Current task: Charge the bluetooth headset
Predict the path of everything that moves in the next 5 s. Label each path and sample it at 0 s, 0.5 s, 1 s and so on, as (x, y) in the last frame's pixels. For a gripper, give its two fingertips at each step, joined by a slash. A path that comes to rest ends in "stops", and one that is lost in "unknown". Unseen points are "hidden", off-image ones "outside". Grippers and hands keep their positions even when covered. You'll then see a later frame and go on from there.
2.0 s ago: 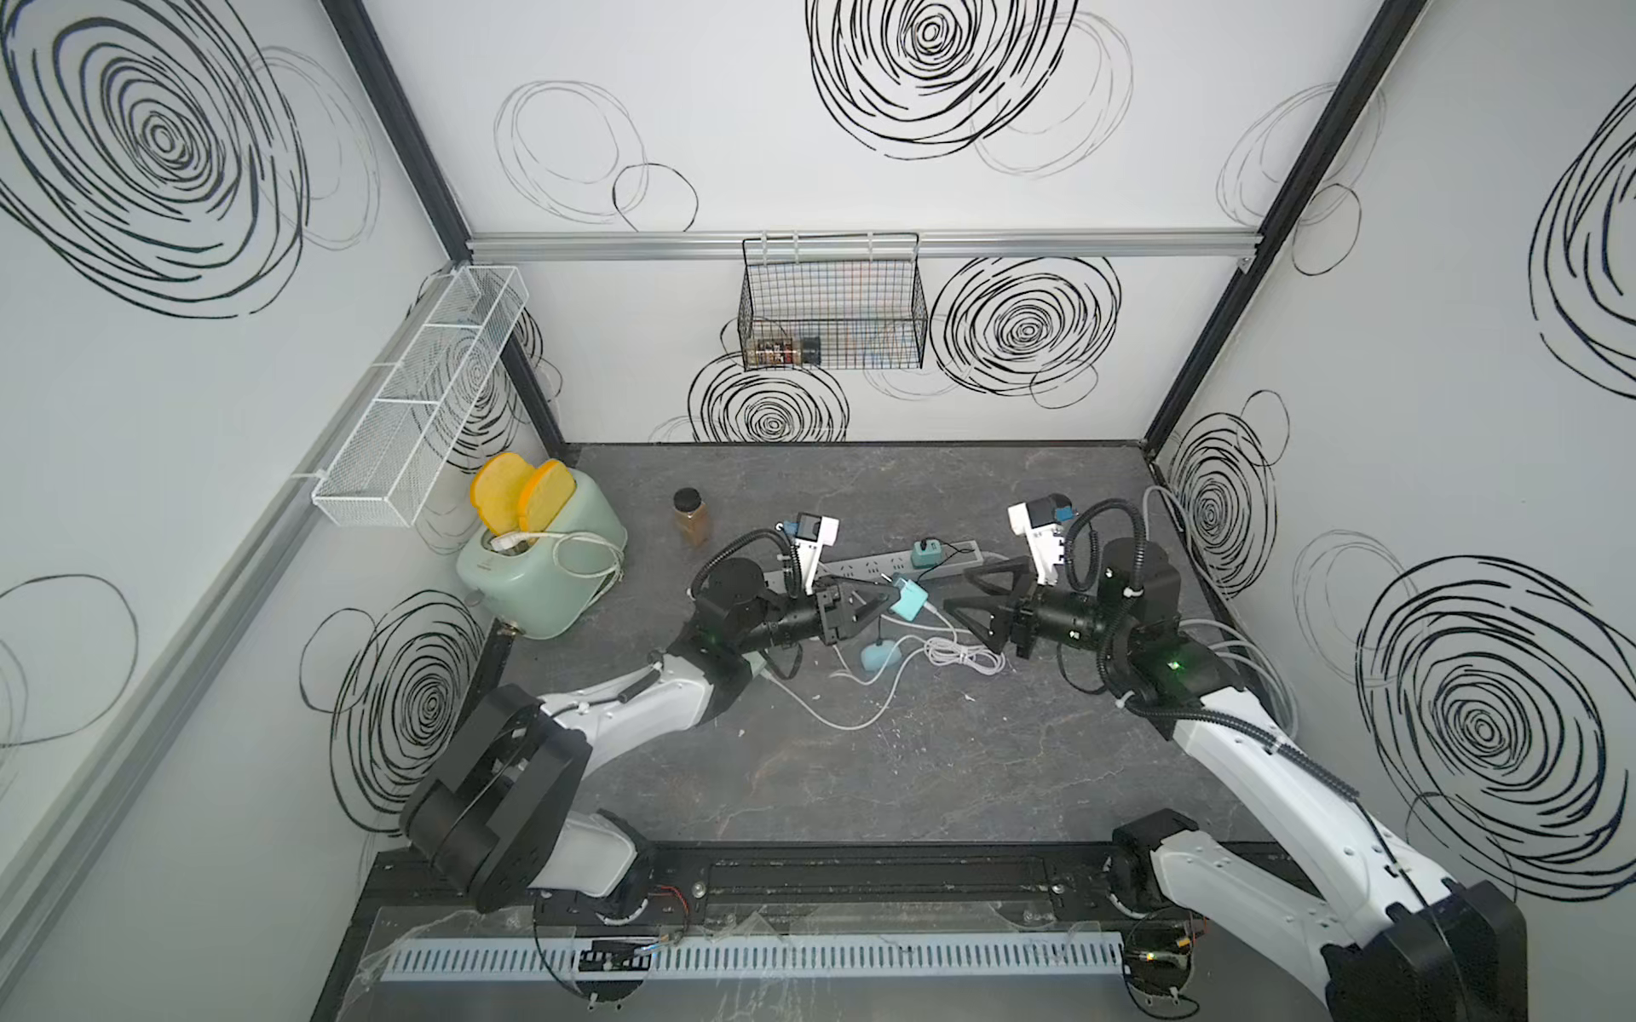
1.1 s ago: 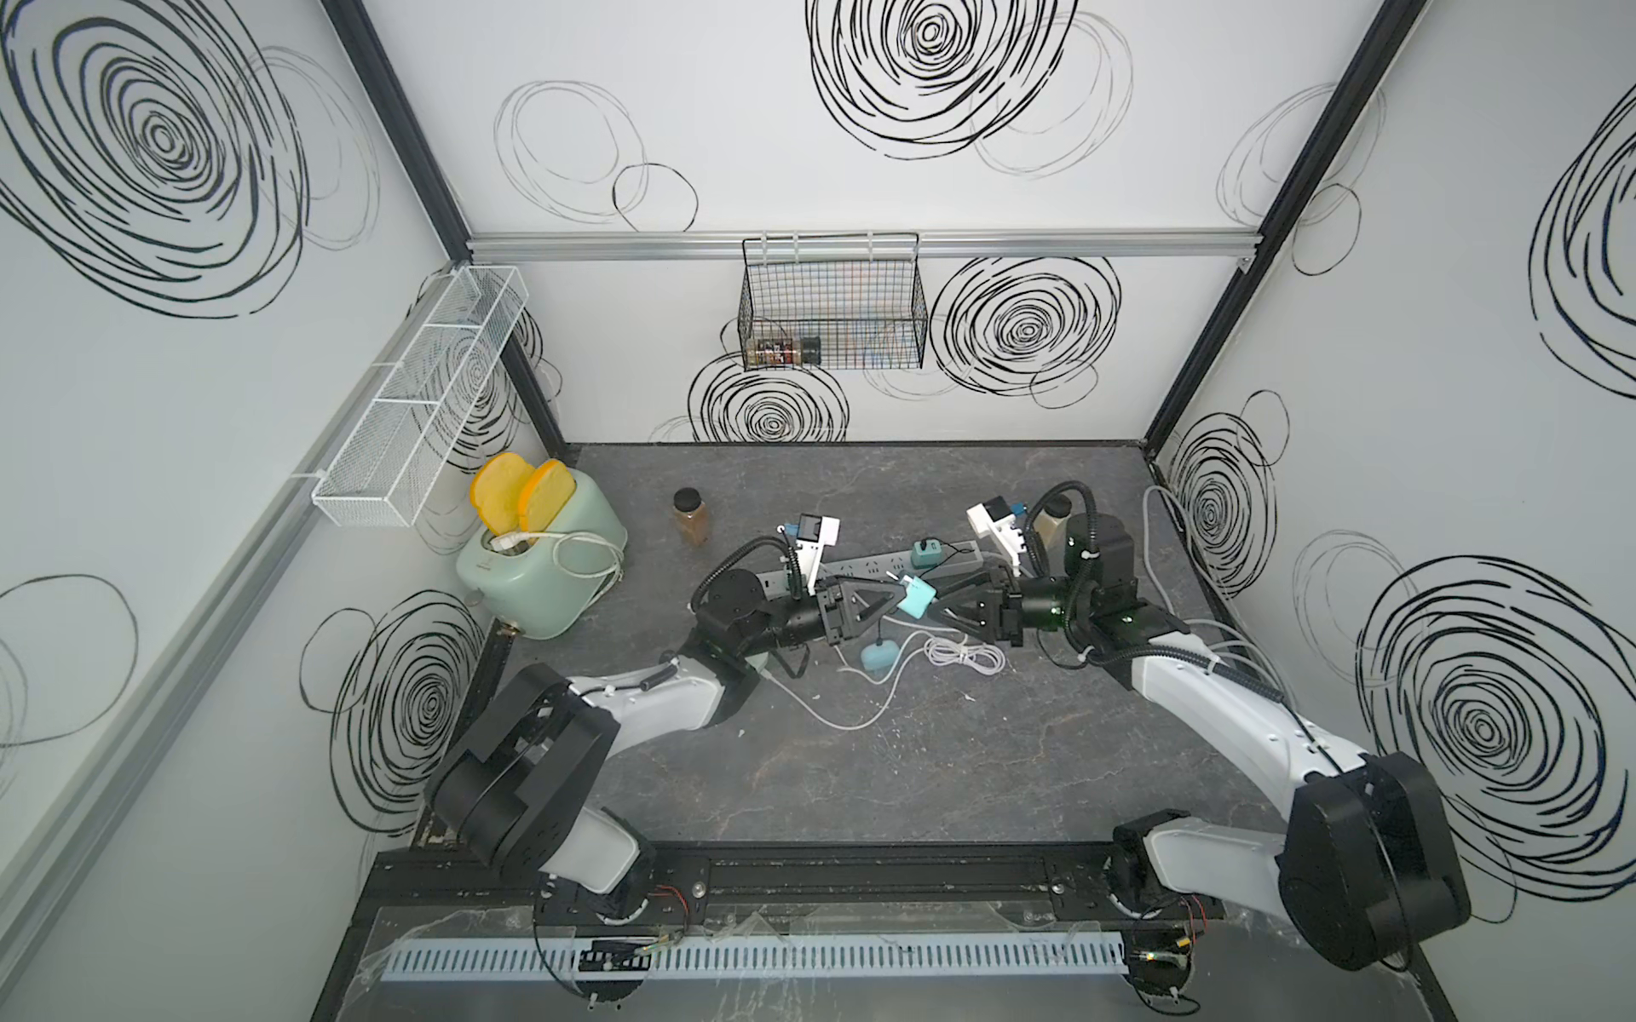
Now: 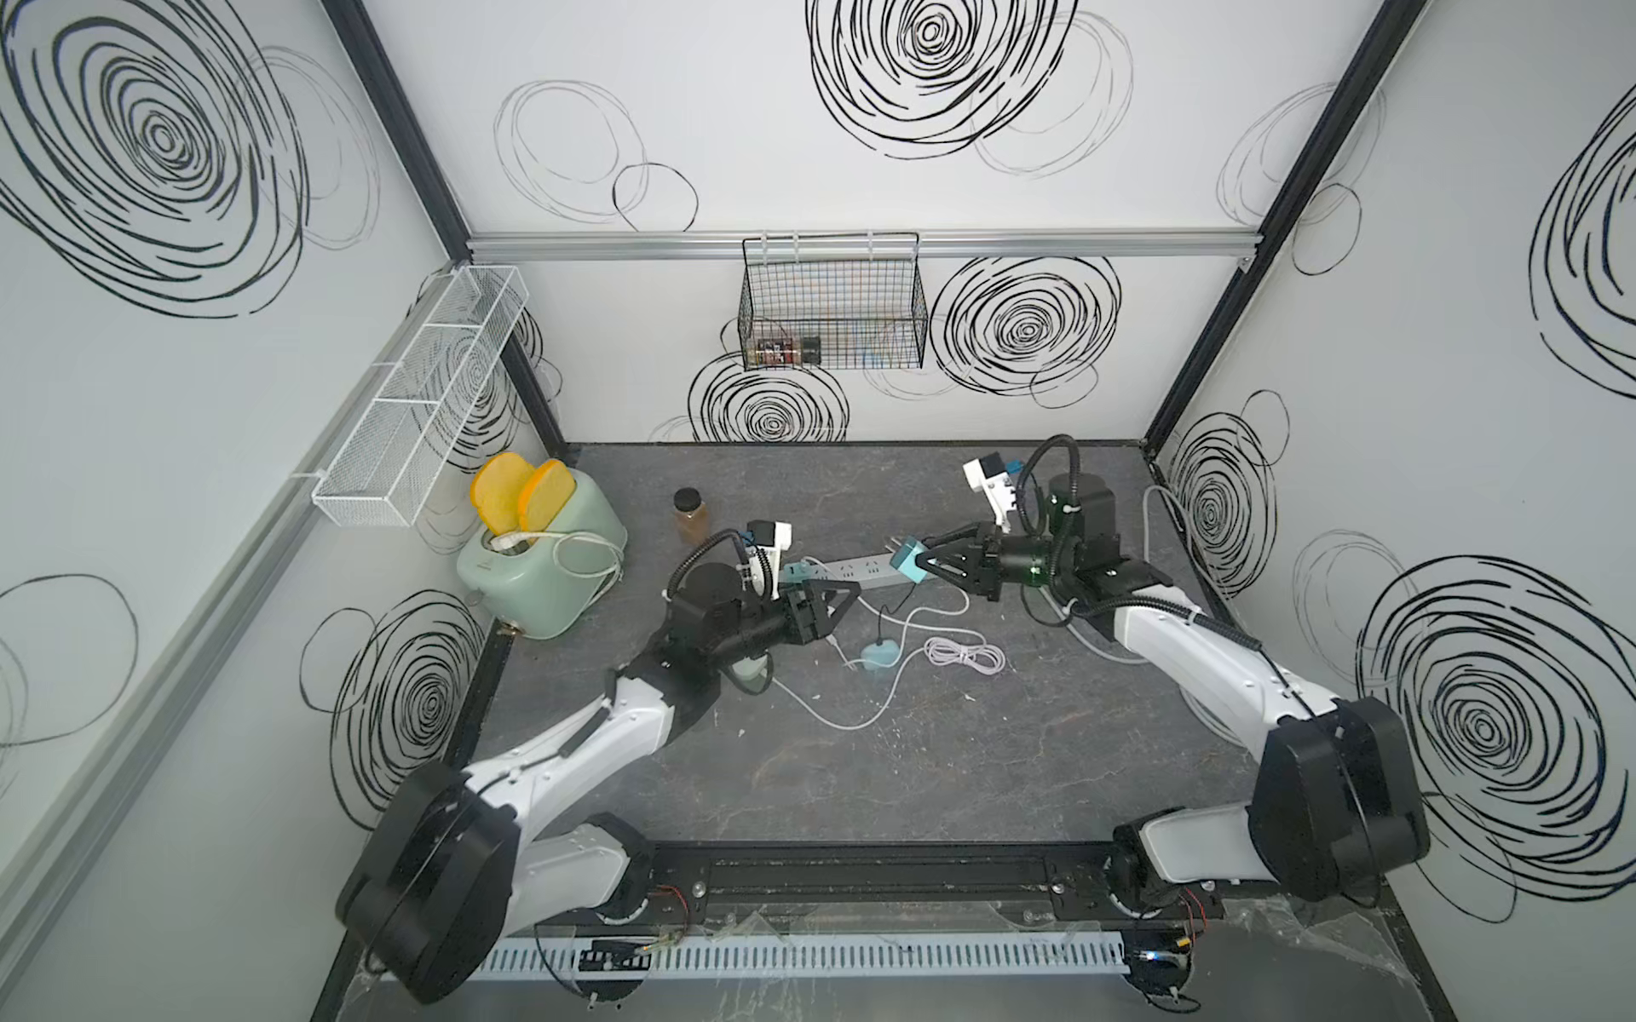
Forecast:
teal charger with black cable: (910, 562) (877, 552) hidden hidden hidden hidden (890, 533) (878, 529) (872, 533) (874, 542) (875, 551)
left gripper: (859, 585)/(846, 608) (809, 626)/(797, 652) (796, 638)/(783, 663) (800, 643)/(784, 666) (794, 638)/(780, 661) (782, 612)/(769, 637) (776, 570)/(757, 601) (758, 580)/(746, 603) (755, 580)/(746, 604) stops
right gripper: (918, 547)/(918, 567) (873, 542)/(883, 559) (858, 543)/(879, 555) (862, 550)/(887, 558) (853, 554)/(879, 562) (859, 547)/(882, 556) (890, 525)/(902, 541) (878, 522)/(891, 540) (872, 526)/(885, 543) (876, 535)/(887, 553) (878, 542)/(888, 560)

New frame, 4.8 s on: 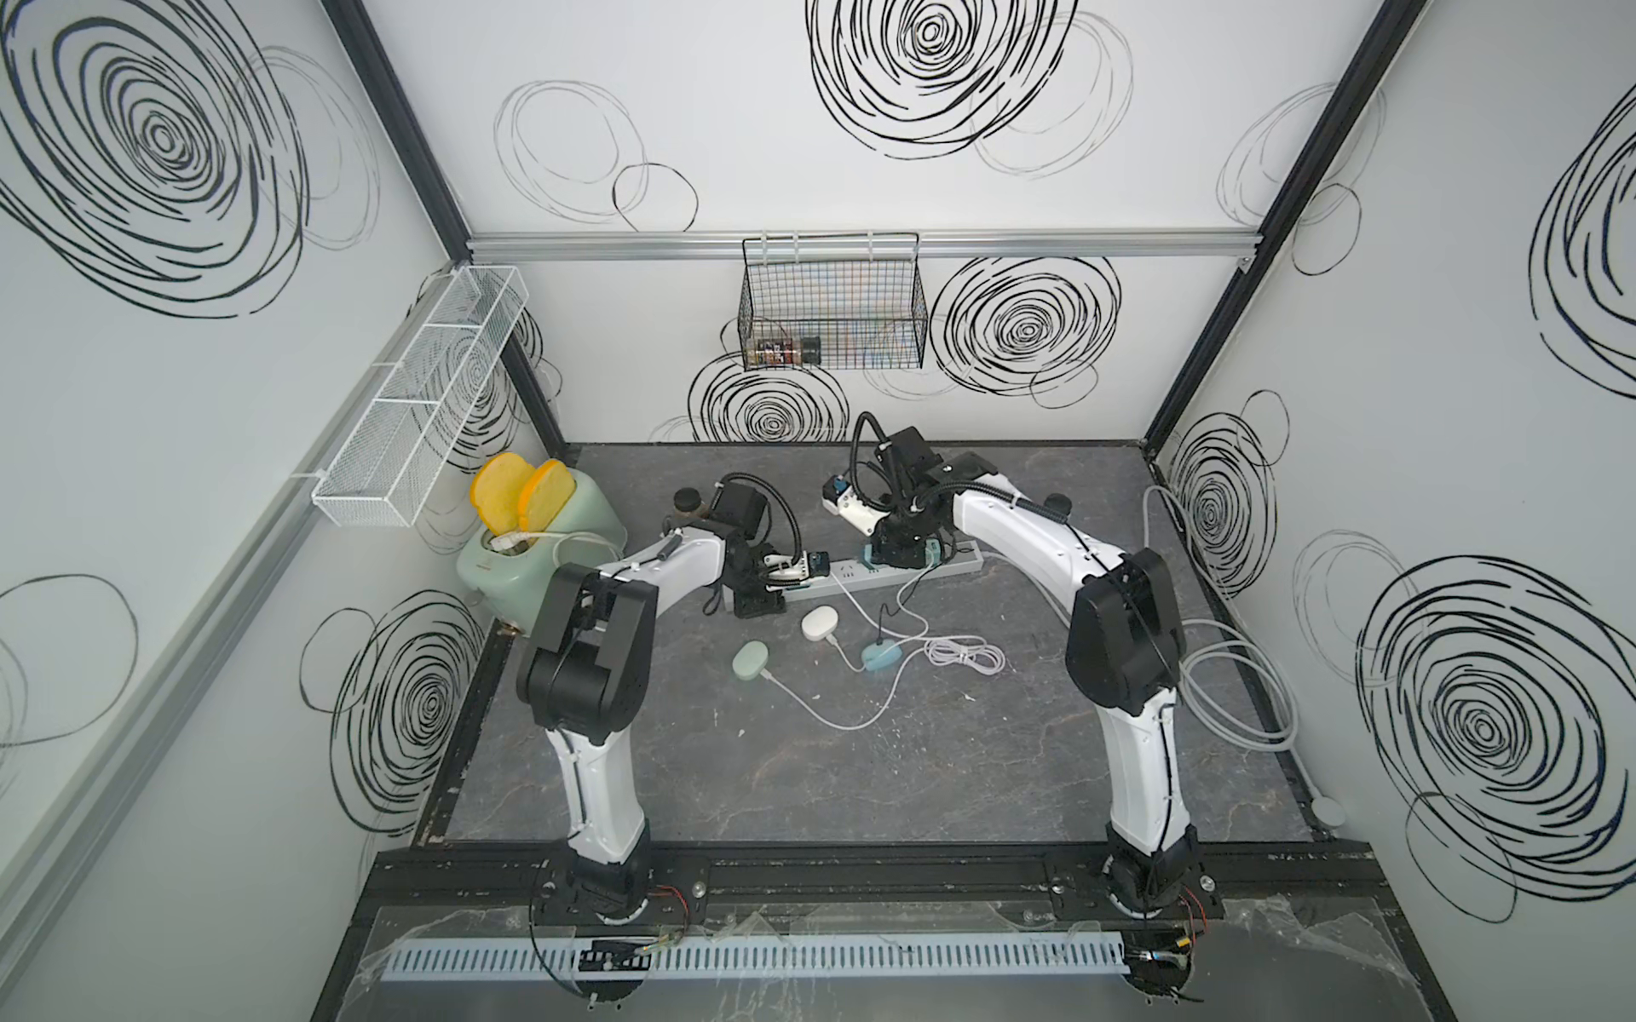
white power strip: (856, 575) (856, 575) (858, 581) (870, 618) stops
white earbud case: (818, 623) (818, 623) (818, 623) (831, 663) (836, 677) stops
pale green earbud case: (749, 659) (749, 659) (749, 659) (743, 699) (741, 713) stops
left gripper: (762, 585)/(764, 613) (736, 590)/(741, 616) (740, 594)/(745, 620) (749, 637)/(756, 664) (783, 625)/(770, 652) (796, 647)/(776, 676) (800, 686)/(777, 721) (813, 695)/(780, 738) stops
right gripper: (877, 544)/(887, 562) (879, 539)/(889, 557) (881, 539)/(892, 557) (886, 545)/(896, 563) (889, 549)/(899, 567) (881, 572)/(897, 585) (872, 600)/(895, 607) (873, 615)/(898, 620) (882, 629)/(905, 631) stops

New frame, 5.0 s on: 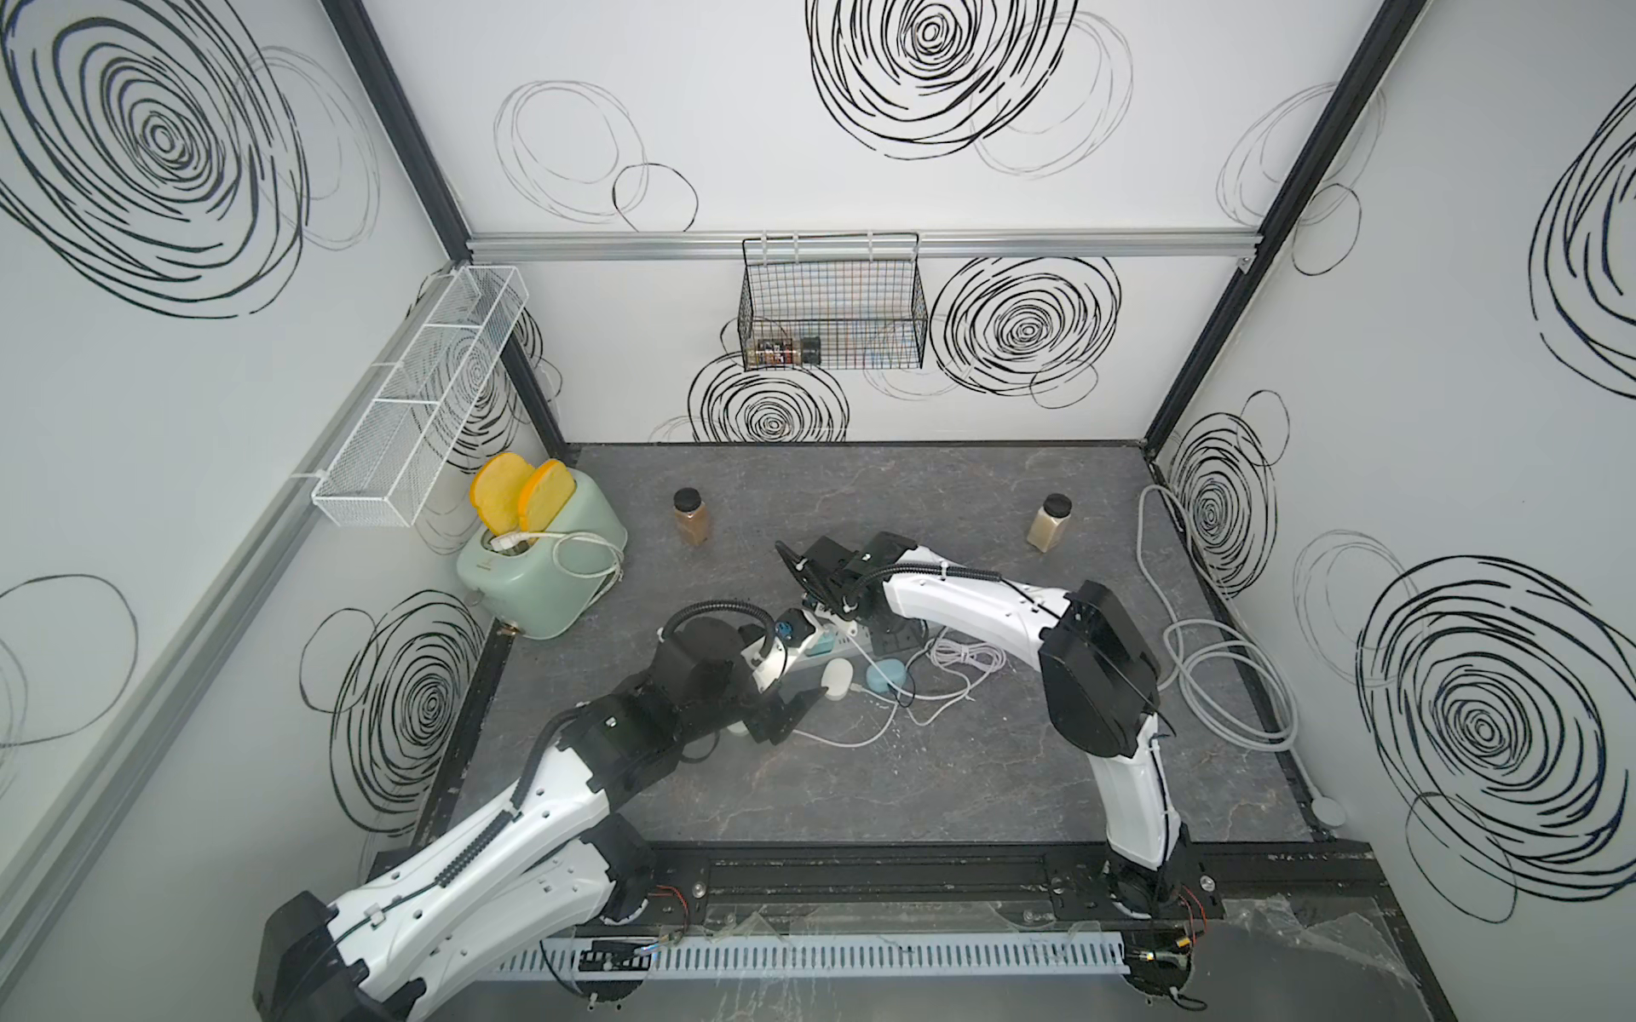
left gripper: (815, 695)/(780, 738) (815, 695)/(780, 738) (813, 692)/(777, 736) (810, 690)/(774, 733) (810, 685)/(774, 728) (801, 666)/(767, 712) (781, 622)/(755, 671) (736, 589)/(731, 638) (703, 588)/(711, 634) (697, 584)/(705, 628) (693, 580)/(700, 623)
right gripper: (877, 636)/(902, 639) (874, 636)/(900, 639) (872, 639)/(897, 639) (872, 636)/(897, 634) (874, 634)/(900, 629) (871, 612)/(900, 608) (912, 582)/(940, 603) (1004, 563)/(1017, 602) (1057, 561)/(1062, 605) (1065, 574)/(1064, 615) (1071, 585)/(1066, 623)

